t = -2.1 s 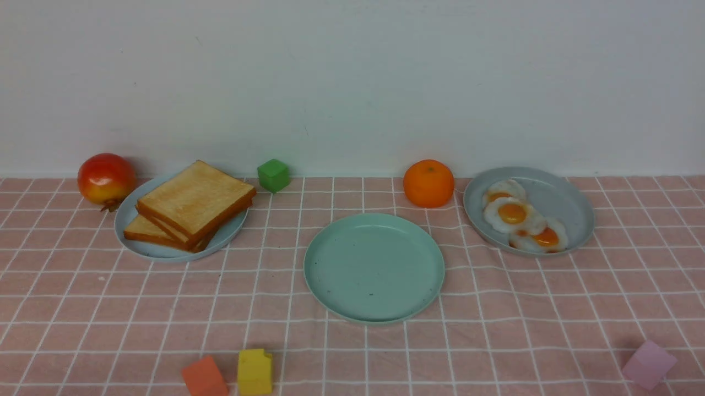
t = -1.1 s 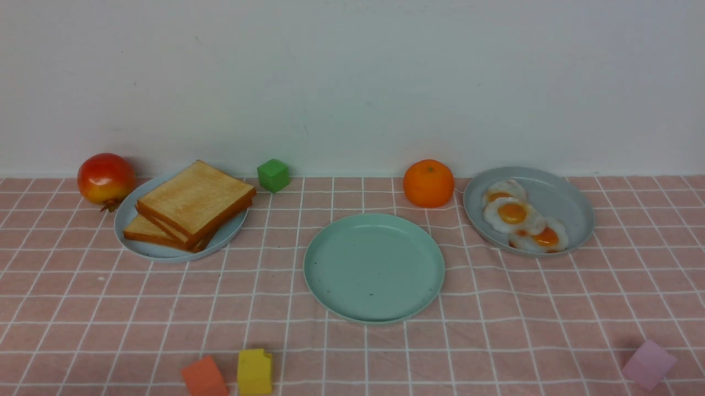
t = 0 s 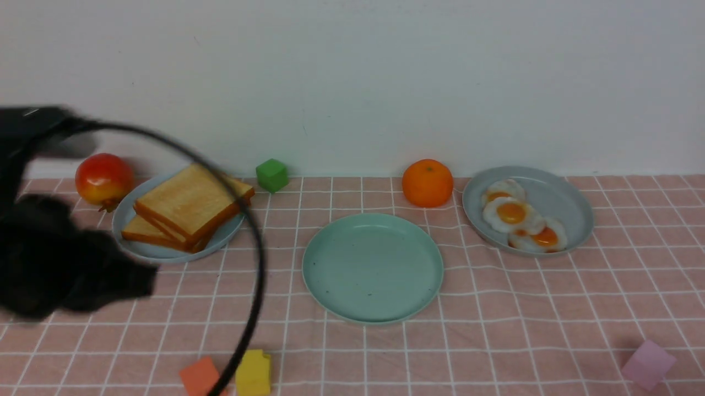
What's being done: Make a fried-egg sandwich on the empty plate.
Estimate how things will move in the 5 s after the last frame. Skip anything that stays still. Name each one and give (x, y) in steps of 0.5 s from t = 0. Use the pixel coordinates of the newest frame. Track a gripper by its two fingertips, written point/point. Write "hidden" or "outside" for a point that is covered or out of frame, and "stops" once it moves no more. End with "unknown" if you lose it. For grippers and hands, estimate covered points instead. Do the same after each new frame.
slice of toast: (195, 200) (195, 200) (195, 200) (195, 200) (195, 200) (195, 200) (193, 199) (189, 197) (185, 196) (271, 226) (356, 257)
robot's left gripper: (141, 292)/(142, 292) (201, 215)/(201, 215) (203, 203)/(203, 203) (193, 210)/(193, 210) (209, 215)/(211, 215) (196, 204)/(226, 216) (207, 202)/(235, 216) (216, 207)/(222, 211) (225, 199)/(225, 200) (283, 164)/(284, 165) (399, 269)/(400, 269)

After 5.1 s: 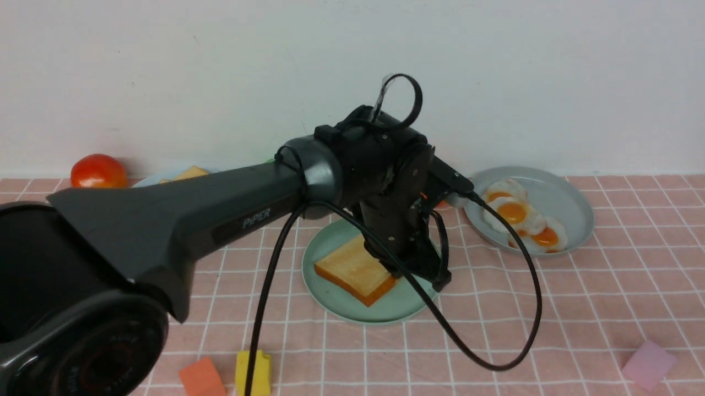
robot's left gripper: (401, 272)/(402, 273) (386, 263)/(413, 288) (398, 104)/(398, 104) (231, 231)/(231, 231) (170, 302)/(170, 302) (168, 292)/(168, 292) stops
robot's right gripper: outside outside outside (636, 313)/(659, 310) (561, 190)/(580, 188) (529, 202)/(561, 196) (511, 204)/(537, 198) (511, 207)/(531, 203) (521, 197)/(541, 193) (519, 198)/(533, 197) (525, 203)/(525, 203)

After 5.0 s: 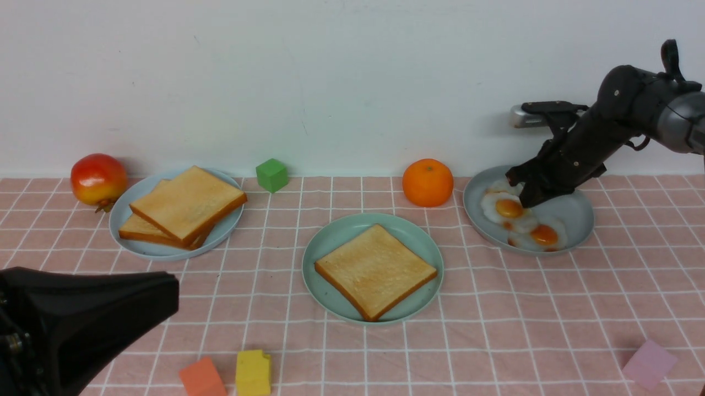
fried egg: (509, 211) (523, 207) (544, 176) (405, 238) (375, 259) (376, 265) stops
robot's left gripper: (172, 294)/(173, 294) (171, 289)/(172, 289) (170, 281)/(170, 281) (169, 280)/(170, 281) (169, 280)/(171, 281) (169, 305)/(173, 308) (216, 267)/(216, 267) (204, 216)/(205, 216) (185, 210)/(213, 225) (189, 221)/(210, 233) (200, 225)/(201, 226)
robot's right gripper: (525, 203)/(525, 203) (538, 196)/(538, 196) (562, 159)/(562, 159) (422, 216)/(422, 216) (389, 240)/(390, 240) (396, 233)/(419, 224) (589, 265)/(590, 265) (687, 356)/(688, 355) (692, 370)/(694, 369) (689, 371)/(691, 370) (687, 372)/(689, 371)

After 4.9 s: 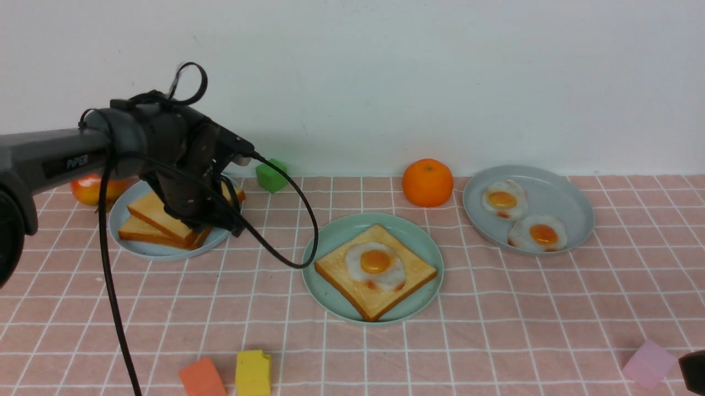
slice of toast: (186, 204) (221, 180) (293, 192) (369, 248) (374, 253) stops
robot's left gripper: (200, 226)/(201, 227) (197, 178)/(198, 178) (375, 266)/(375, 267) (383, 276)/(383, 276) (379, 279)/(385, 285) (384, 269)/(408, 289) (382, 101)/(382, 101) (215, 286)/(215, 286) (185, 319)/(185, 319) stops
robot's right gripper: (689, 372)/(691, 371) (687, 373)/(689, 372) (700, 384)/(701, 384) (700, 385)/(701, 384) (699, 384)/(701, 383) (701, 384)/(702, 384) (702, 387)/(703, 386) outside outside outside outside

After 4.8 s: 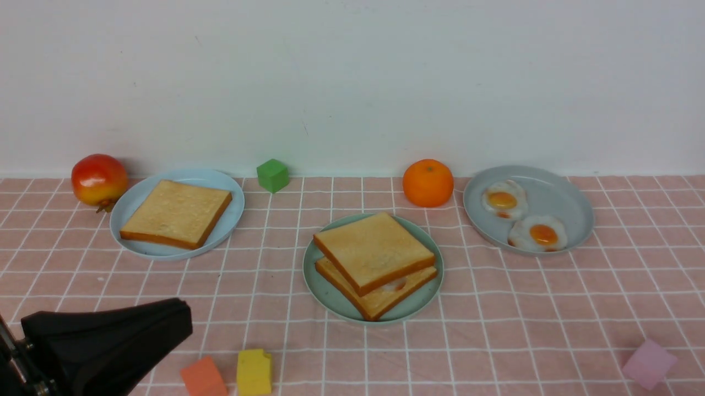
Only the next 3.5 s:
robot's left gripper: (185, 320)/(185, 320) (188, 324)/(189, 325) (188, 324)/(190, 326) (188, 324)/(190, 325) (15, 395)/(15, 395) outside stops

